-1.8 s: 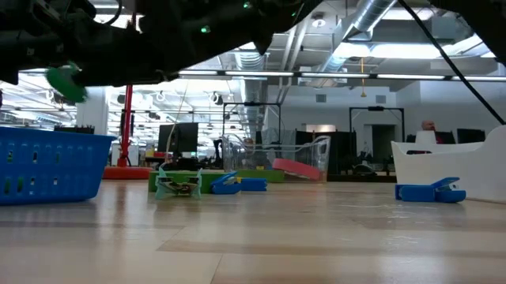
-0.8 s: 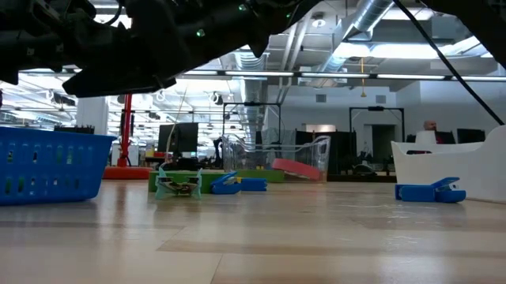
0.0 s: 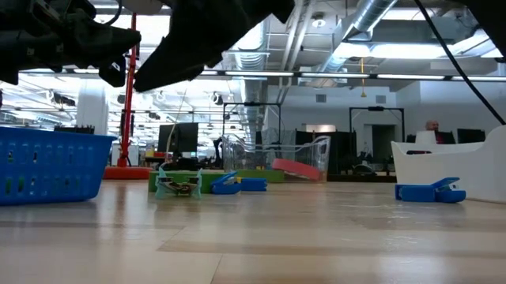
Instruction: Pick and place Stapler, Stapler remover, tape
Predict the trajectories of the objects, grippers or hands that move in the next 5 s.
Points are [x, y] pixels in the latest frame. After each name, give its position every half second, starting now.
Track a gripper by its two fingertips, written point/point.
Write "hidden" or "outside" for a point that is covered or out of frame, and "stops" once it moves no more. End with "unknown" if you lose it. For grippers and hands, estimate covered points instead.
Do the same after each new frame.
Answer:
robot's right gripper: [139, 81]/[137, 89] [176, 71]/[172, 80] [219, 87]/[211, 95] [260, 98]/[250, 104] [283, 110]/[272, 115] [267, 128]/[258, 131] [264, 147]/[258, 149] [260, 149]/[254, 150] [257, 179]/[251, 177] [256, 184]/[250, 181] [261, 193]/[254, 190]

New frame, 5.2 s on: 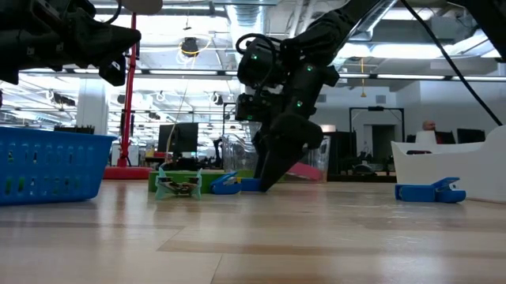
dark blue mini stapler: [253, 185] [253, 185] [252, 185] [249, 169] [246, 153] [234, 113] [208, 54] hidden hidden [106, 9] [73, 39]
robot's right gripper: [261, 193]/[255, 190] [259, 192]/[256, 191] [258, 184]/[255, 183] [257, 183]/[256, 183] [253, 158]/[251, 158] [240, 108]/[239, 109] [215, 54]/[214, 57] outside outside [148, 2]/[148, 7] [88, 39]/[90, 42]

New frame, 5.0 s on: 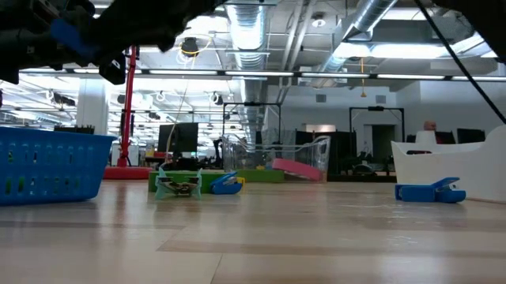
dark blue mini stapler: [73, 39] [54, 94] hidden hidden hidden hidden hidden hidden hidden hidden hidden
robot's right gripper: [88, 39]/[90, 42] [69, 109]/[72, 110] [63, 93]/[69, 97] [93, 115]/[102, 125] [133, 70]/[135, 84] [162, 89]/[161, 102] [216, 56]/[208, 73] [301, 79]/[284, 96] [361, 118]/[337, 129] [400, 151]/[372, 157] [424, 178]/[395, 178]

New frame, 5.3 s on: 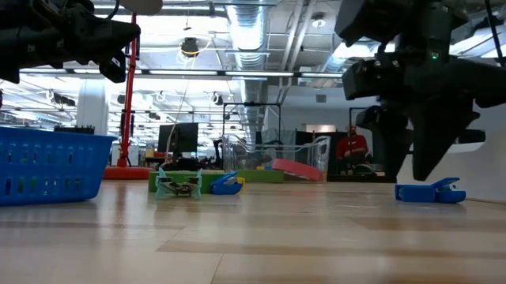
blue mini stapler: [415, 193] [415, 193] [415, 193] [396, 175] [365, 145] [334, 116] [277, 45] hidden hidden hidden [204, 6]
robot's right gripper: [416, 181]/[389, 180] [416, 191]/[391, 188] [411, 195]/[386, 191] [406, 194]/[395, 193] [396, 186]/[389, 186] [332, 122]/[326, 124] [262, 36]/[260, 42] outside outside outside outside/[197, 2]

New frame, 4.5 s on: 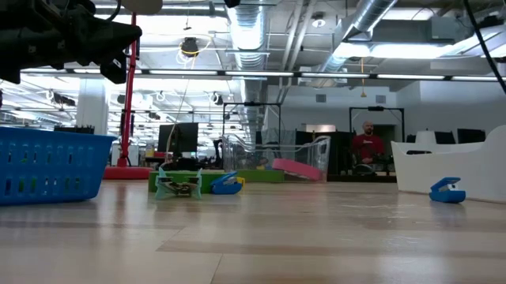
blue mini stapler: hidden [204, 6] [203, 25] [156, 40] [106, 59] [75, 77] [67, 83] [61, 88] hidden hidden hidden
robot's right gripper: outside outside/[197, 2] [202, 17]/[203, 23] [147, 24]/[149, 30] [96, 44]/[101, 51] [58, 71]/[65, 76] [52, 72]/[60, 77] [48, 68]/[56, 75] [43, 66]/[66, 86] [86, 14]/[99, 41] [145, 22]/[150, 47]

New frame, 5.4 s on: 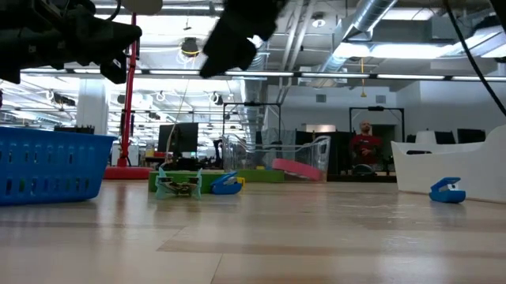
robot's right gripper: [204, 55]/[201, 75] [301, 78]/[286, 97] [402, 119]/[373, 135] [442, 128]/[400, 143] [473, 172]/[421, 178] [481, 199]/[429, 195] [488, 199]/[437, 197] [480, 201]/[431, 199] [470, 201]/[435, 199] [468, 201]/[437, 199] [451, 180]/[425, 181]

